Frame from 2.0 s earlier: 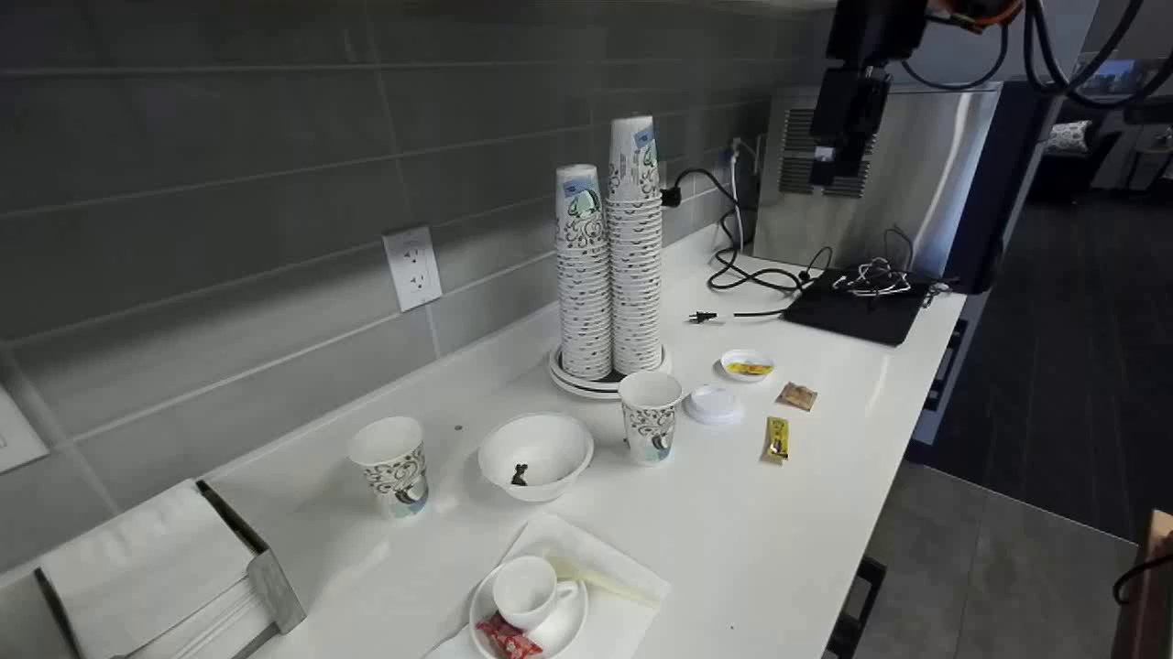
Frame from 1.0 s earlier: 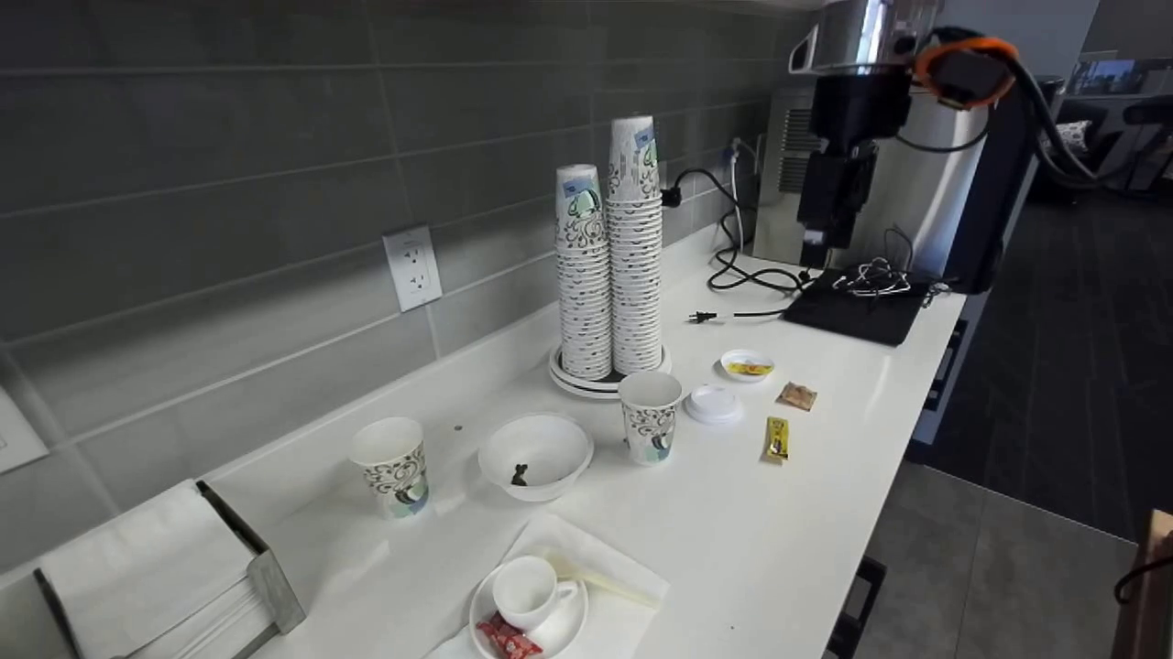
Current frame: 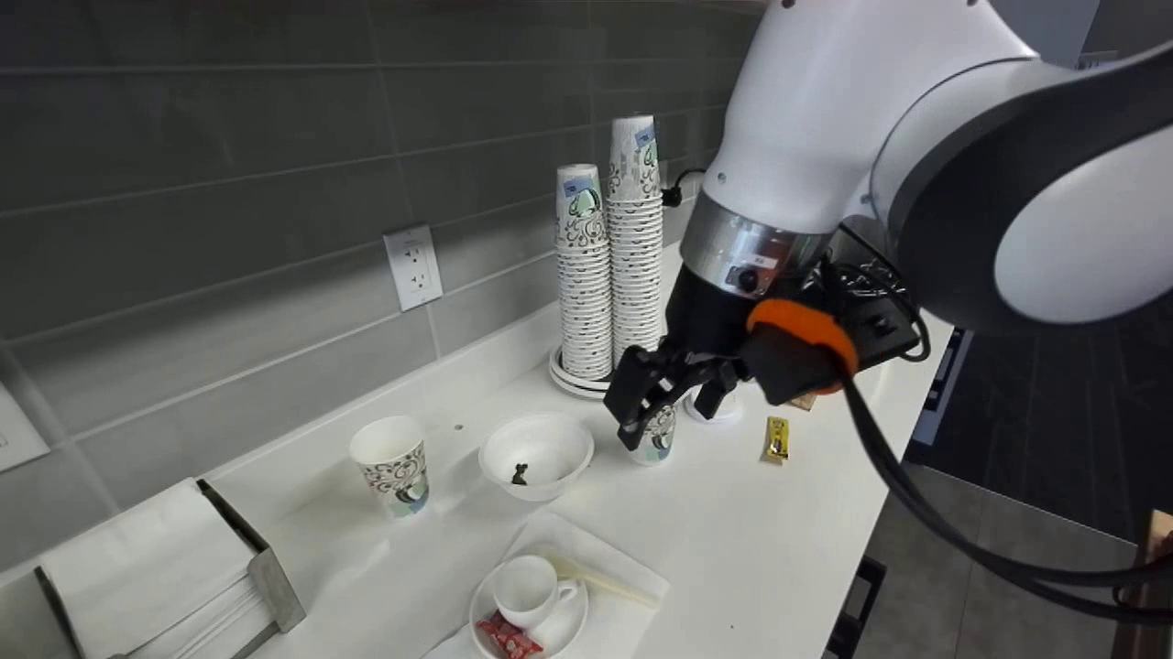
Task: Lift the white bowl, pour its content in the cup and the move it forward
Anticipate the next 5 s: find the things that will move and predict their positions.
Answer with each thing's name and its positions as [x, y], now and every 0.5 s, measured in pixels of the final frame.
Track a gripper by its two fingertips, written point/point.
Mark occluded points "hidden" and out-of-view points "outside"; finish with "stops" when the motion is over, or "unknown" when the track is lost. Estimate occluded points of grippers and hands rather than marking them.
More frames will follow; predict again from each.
gripper: [700, 412]/[630, 438] [644, 389]/[573, 421] [636, 394]/[565, 425] [640, 398]/[570, 435] [575, 469]/[506, 514] [526, 455]/[461, 497] [515, 456]/[455, 500] [517, 460]/[467, 500] [515, 469]/[490, 490] [517, 473]/[495, 492] [507, 481]/[504, 484]

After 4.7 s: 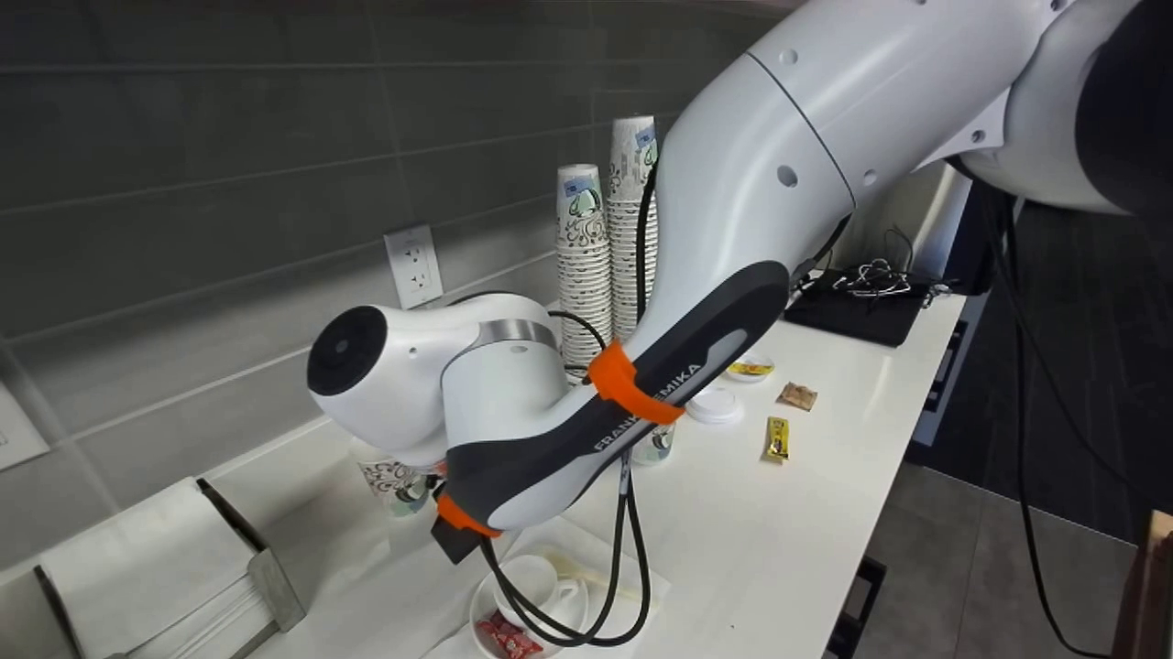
white bowl: hidden hidden [554, 412] [563, 373] [581, 363] [593, 368] [604, 372] [607, 374] [593, 369] [586, 360] [591, 356]
small pile of dark beans: hidden hidden [537, 438] [537, 403] hidden hidden hidden hidden hidden hidden hidden
gripper: [512, 481]/[503, 488] [504, 476]/[501, 479] [503, 437]/[499, 439] [515, 396]/[511, 399] [537, 387]/[533, 389] [553, 390]/[549, 392] [569, 369]/[565, 370] [564, 360]/[560, 360] [551, 347]/[547, 347] [556, 333]/[552, 331] [562, 330]/[558, 329]

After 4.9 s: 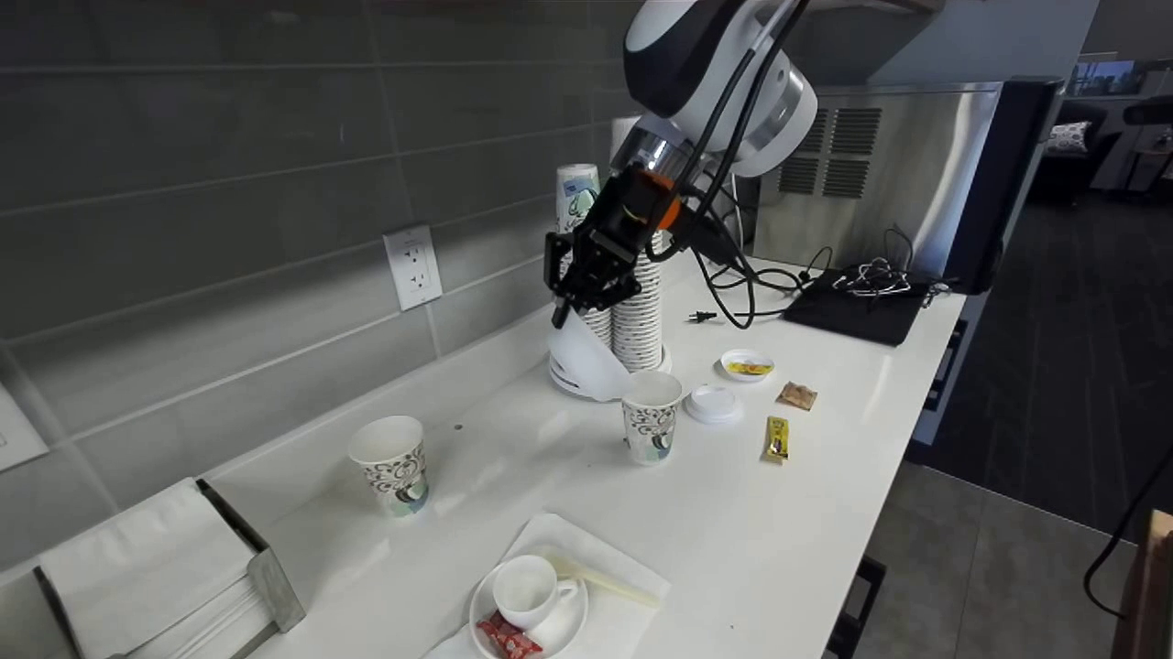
white bowl: [590, 357] [593, 348] [597, 339] [598, 329] [599, 320] [620, 318] [626, 322] [627, 326] stops
gripper: [562, 330]/[558, 329] [562, 330]/[558, 329] [570, 314]/[567, 312] [572, 297]/[568, 295] [576, 285]/[573, 282] [596, 281]/[593, 278] [608, 282]/[605, 279] [607, 284]/[604, 281] [612, 284]/[610, 280] [616, 296]/[614, 292] [625, 289]/[623, 285]

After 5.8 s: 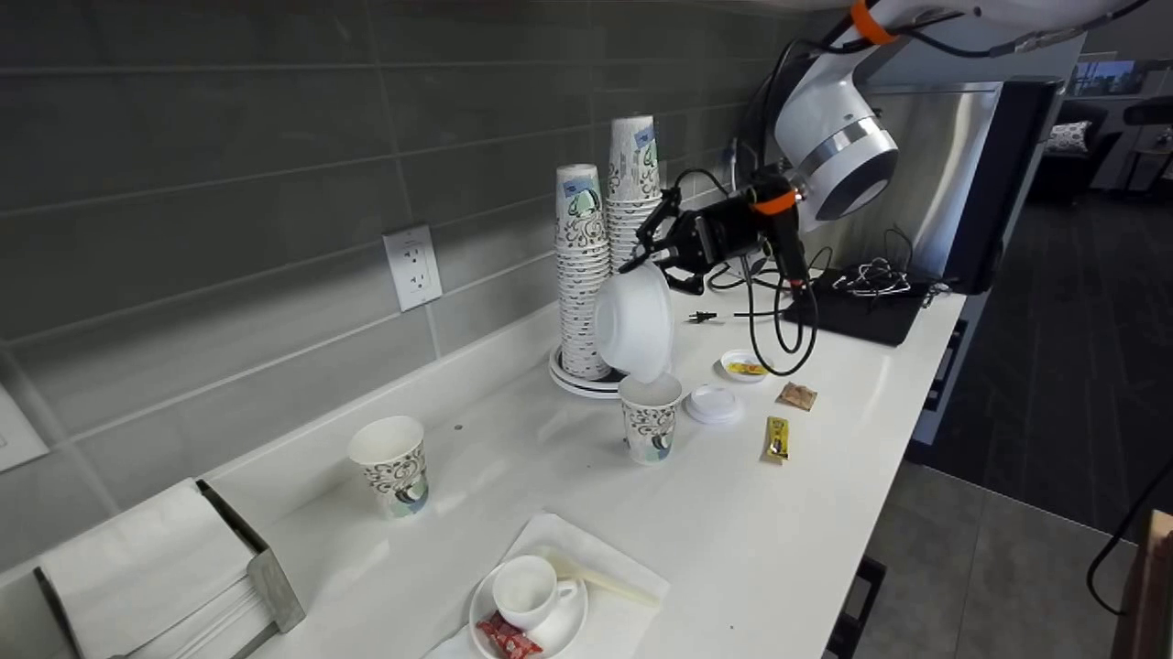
white bowl: [634, 324] [636, 309] [636, 298] [625, 302] [615, 306] [606, 311] [639, 341] [698, 376] [744, 399] [772, 423] [799, 446]
gripper: [626, 281]/[624, 277] [632, 265]/[631, 261] [635, 255]/[635, 251] [635, 260]/[634, 256] [613, 264]/[612, 260] [588, 271]/[586, 267] [613, 308]/[610, 305] [661, 363]/[657, 364] [703, 392]/[699, 393] [707, 397]/[703, 398] [741, 435]/[737, 437]

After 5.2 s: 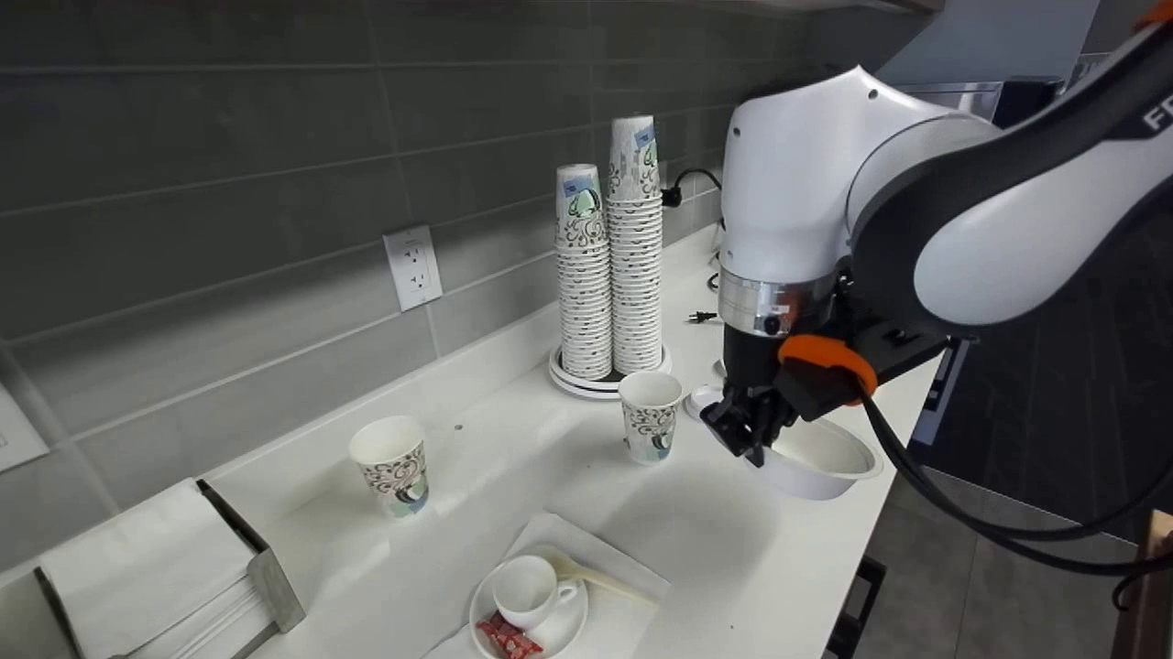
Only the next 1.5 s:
white bowl: [810, 456] [792, 491] [768, 498] [765, 506]
gripper: [756, 458]/[752, 460] [743, 497]/[739, 500] [730, 509]/[727, 512] [720, 503]/[695, 528]

